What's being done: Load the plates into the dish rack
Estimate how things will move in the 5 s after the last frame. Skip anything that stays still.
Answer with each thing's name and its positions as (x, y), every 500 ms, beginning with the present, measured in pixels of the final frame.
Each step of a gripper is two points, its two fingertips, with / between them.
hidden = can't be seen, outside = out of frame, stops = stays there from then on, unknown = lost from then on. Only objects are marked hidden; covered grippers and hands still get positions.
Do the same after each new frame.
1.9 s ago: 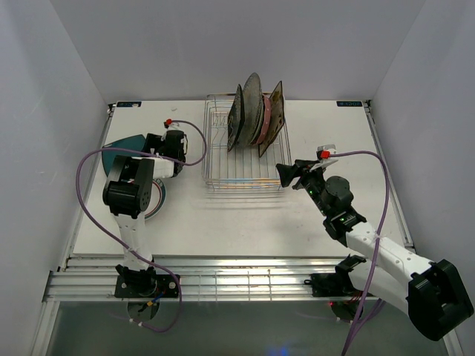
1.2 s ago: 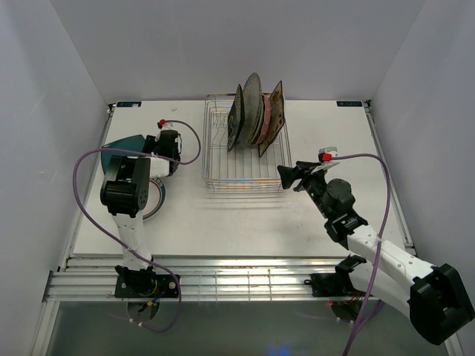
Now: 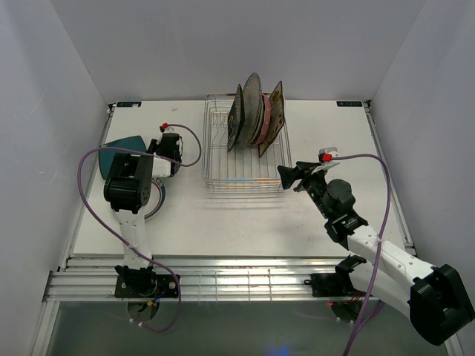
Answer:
teal square plate: (123, 157) (122, 157) (122, 156) (124, 153) (126, 148) (126, 144) (133, 138) (150, 132) (161, 125) (170, 117) (181, 107)
robot's left gripper: (142, 159)/(145, 159) (142, 159)/(144, 159) (142, 157)/(143, 157) (141, 151)/(142, 151) (145, 144)/(146, 144) (140, 134)/(141, 135) (151, 138)/(152, 139) (157, 127)/(158, 127) (166, 119)/(168, 120) (175, 108)/(176, 108) (183, 93)/(184, 93)

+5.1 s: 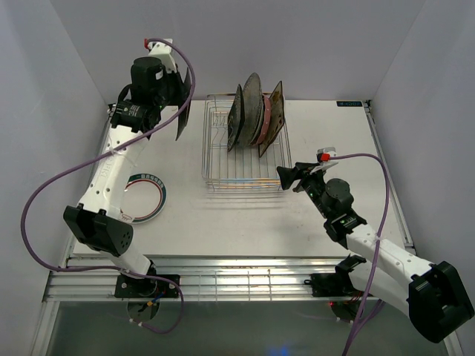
teal square plate: (183, 105) (200, 106) (218, 106) (219, 110) (226, 105) (229, 108) (229, 115) (227, 123) stops
robot's left gripper: (183, 88)/(185, 88) (203, 88)/(204, 88) (219, 89)/(220, 89) (221, 94)/(222, 93) (227, 88)/(229, 88) (232, 94)/(233, 94) (234, 98)/(235, 98) (232, 106)/(233, 106) (232, 110)/(233, 110) (229, 115)/(235, 115) (221, 115)/(232, 117)

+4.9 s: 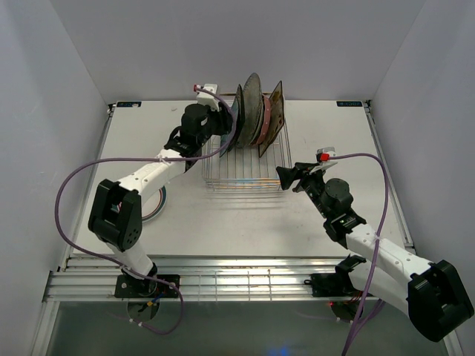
white plate with green and red rim: (139, 199) (139, 199) (139, 199) (139, 199) (139, 199) (139, 199) (139, 199) (139, 199) (138, 199) (135, 195) (135, 189)
robot's left gripper: (223, 116)/(233, 117) (198, 123)/(218, 128) (174, 158)/(194, 165) (162, 172)/(182, 180) (162, 184)/(179, 193) (156, 184)/(174, 196) (154, 185)/(171, 197) (153, 186)/(166, 195) (154, 190)/(164, 197) (159, 193)/(159, 193) (158, 186)/(158, 186)

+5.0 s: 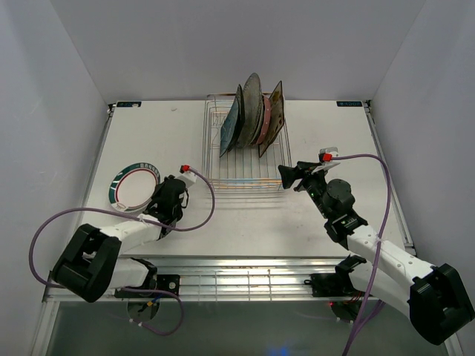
white plate with green and red rim: (135, 188) hidden hidden hidden hidden (212, 104) (223, 104) (230, 110) (228, 112) (218, 120) (219, 121)
robot's left gripper: (158, 186)/(158, 186) (162, 167)/(163, 167) (175, 139)/(176, 140) (196, 120)/(196, 120) (213, 106)/(213, 107) (223, 99)/(223, 99) (231, 93)/(232, 93) (235, 100)/(235, 100) (232, 100)/(232, 100) (223, 110)/(223, 110) (221, 111)/(227, 111)

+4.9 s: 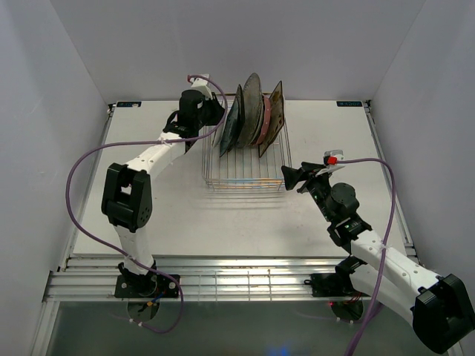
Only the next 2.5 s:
robot's left gripper: (223, 111)/(225, 111) (215, 111)/(234, 111) (183, 106)/(205, 106) (153, 133)/(178, 135) (150, 151)/(175, 152) (144, 148)/(170, 148)
robot's right gripper: (283, 166)/(301, 162) (283, 166)/(301, 162) (284, 167)/(304, 163) (284, 170)/(305, 165) (288, 169)/(311, 164) (291, 171)/(314, 168)

